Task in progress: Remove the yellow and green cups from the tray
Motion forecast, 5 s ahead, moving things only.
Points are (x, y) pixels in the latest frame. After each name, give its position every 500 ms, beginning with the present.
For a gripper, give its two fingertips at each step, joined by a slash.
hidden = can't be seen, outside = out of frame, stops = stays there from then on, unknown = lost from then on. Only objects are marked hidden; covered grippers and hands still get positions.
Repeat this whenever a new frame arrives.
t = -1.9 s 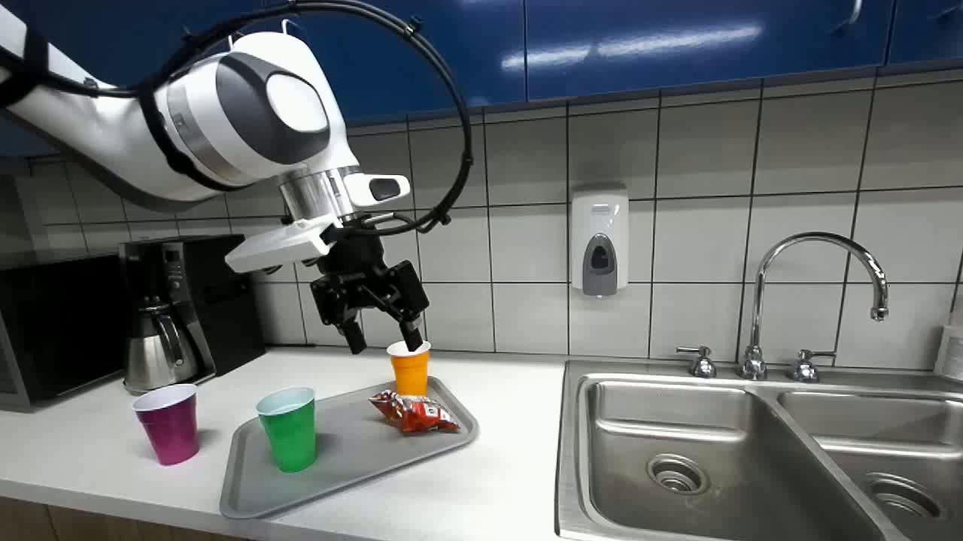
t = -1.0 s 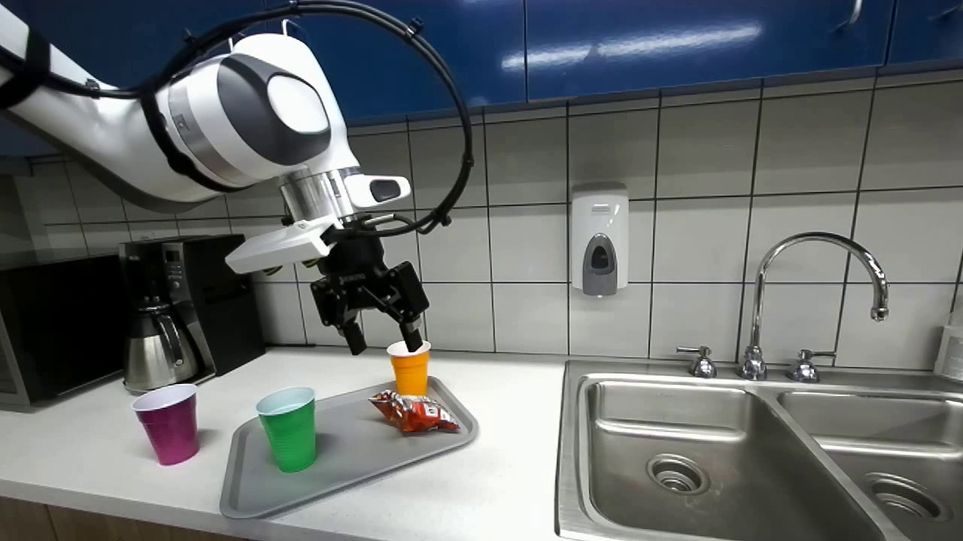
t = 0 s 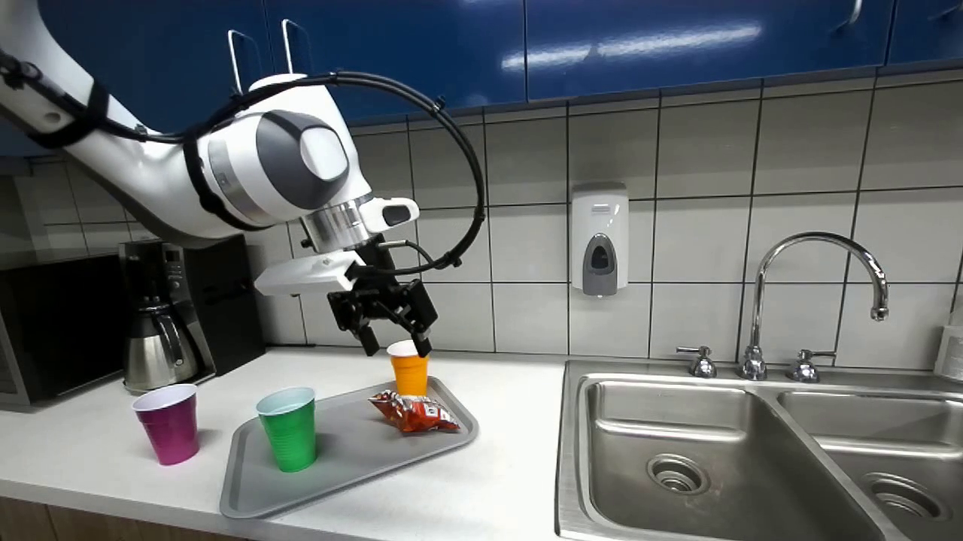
gripper: (425, 352)/(375, 353) (434, 353)/(387, 352) (444, 347)/(400, 345) (448, 347)/(406, 345) (442, 352)/(404, 348) (441, 349)/(406, 345) (446, 354)/(413, 347) (446, 355)/(414, 348) (445, 361)/(414, 355) (440, 368)/(421, 364) (432, 366)/(430, 366)

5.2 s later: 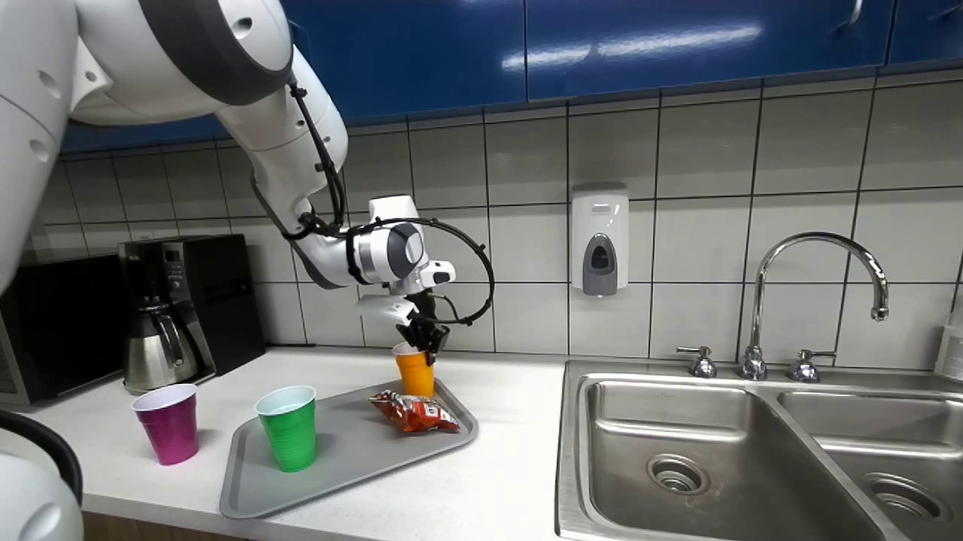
yellow-orange plastic cup: (415, 371) (418, 358) (424, 342) (442, 339) (467, 343) (489, 349) (500, 364) (500, 378) stops
gripper: (432, 365)/(430, 364) (434, 353)/(432, 353) (439, 333)/(437, 333) (456, 330)/(454, 330) (484, 333)/(483, 332) (508, 342)/(506, 341) (516, 356)/(514, 356) (517, 372)/(515, 372) (523, 381)/(513, 378) (536, 379)/(507, 370) (540, 362)/(506, 352)

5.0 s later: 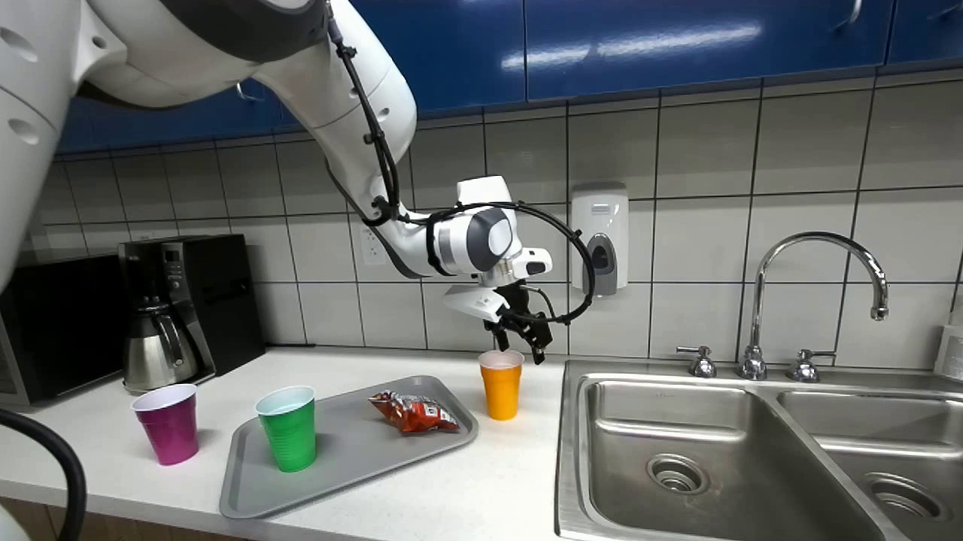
gripper: (540, 362)/(506, 352) (533, 339)/(498, 330) (506, 325)/(471, 316) (478, 319)/(443, 310) (451, 323)/(415, 314) (425, 326)/(388, 318) (404, 320)/(365, 312) (388, 308)/(347, 302) (372, 319)/(329, 314) (345, 322)/(303, 317) (325, 329)/(282, 324)

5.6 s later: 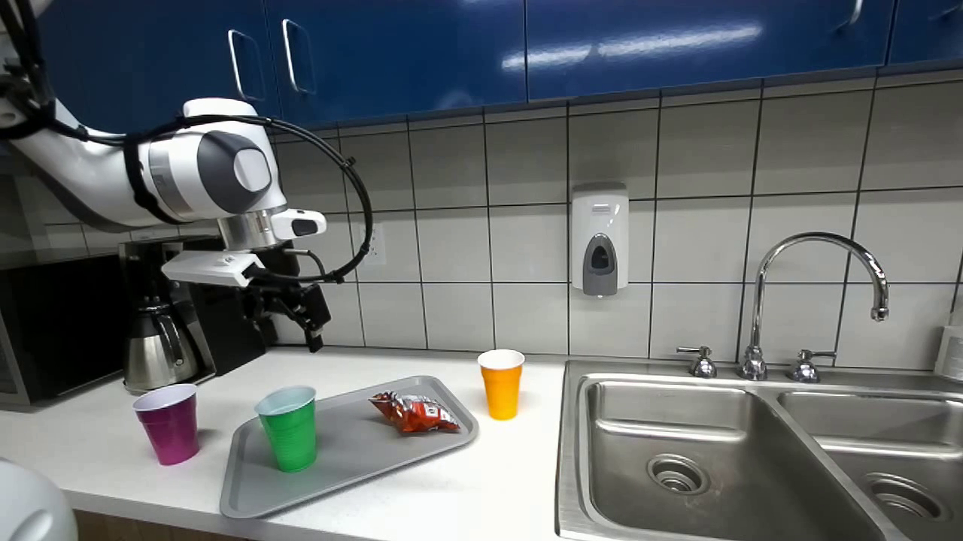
gripper: (318, 347)/(274, 343) (313, 355)/(269, 351) (306, 366)/(261, 362) (303, 377)/(256, 374) (300, 398)/(254, 395) (301, 413)/(253, 409) (309, 413)/(262, 410) (321, 412)/(275, 409) (329, 423)/(284, 419) (322, 430)/(300, 428) (312, 429)/(309, 428)

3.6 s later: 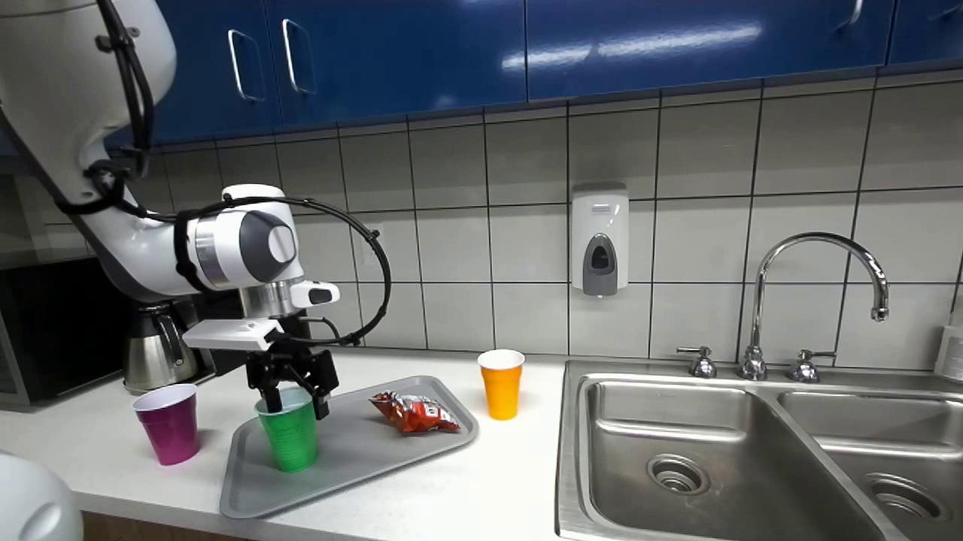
green plastic cup: (289, 428) (289, 429) (289, 430) (289, 431) (293, 423) (302, 408) (315, 396) (333, 385) (357, 389) (383, 400) (407, 413)
gripper: (323, 415)/(277, 412) (329, 424)/(287, 421) (320, 431)/(302, 429) (312, 428)/(309, 428) (313, 420)/(311, 420) (320, 403)/(318, 403) (335, 394)/(333, 393) (351, 383)/(349, 383) (374, 387)/(372, 386) (400, 400)/(398, 399) (426, 416)/(424, 415)

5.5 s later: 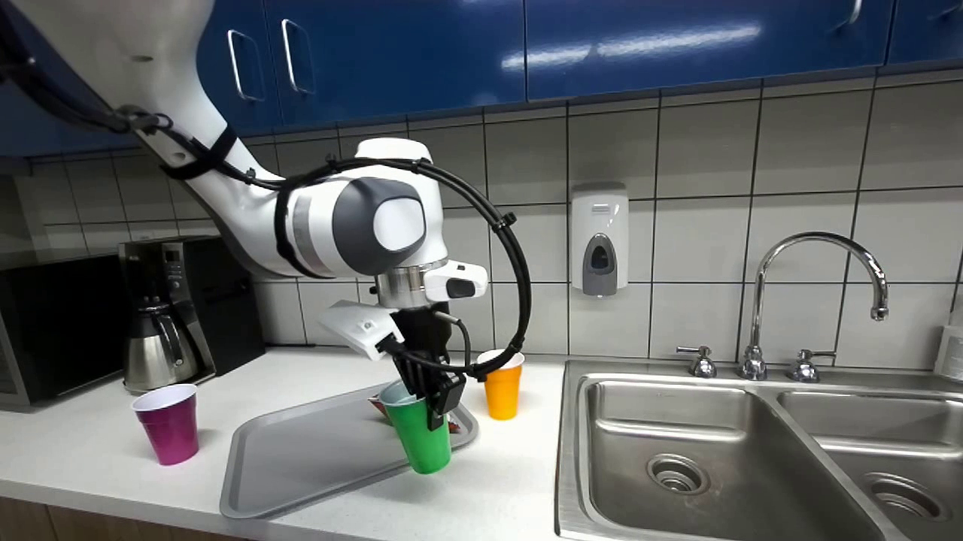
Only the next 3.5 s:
green plastic cup: (420, 425) (419, 435) (423, 447) (428, 459) stops
gripper: (437, 428)/(435, 427) (436, 439)/(434, 438) (438, 452)/(436, 450) (447, 465)/(445, 464) (464, 478)/(446, 467) (477, 476)/(438, 453) (480, 468)/(439, 444) (481, 430)/(439, 410)

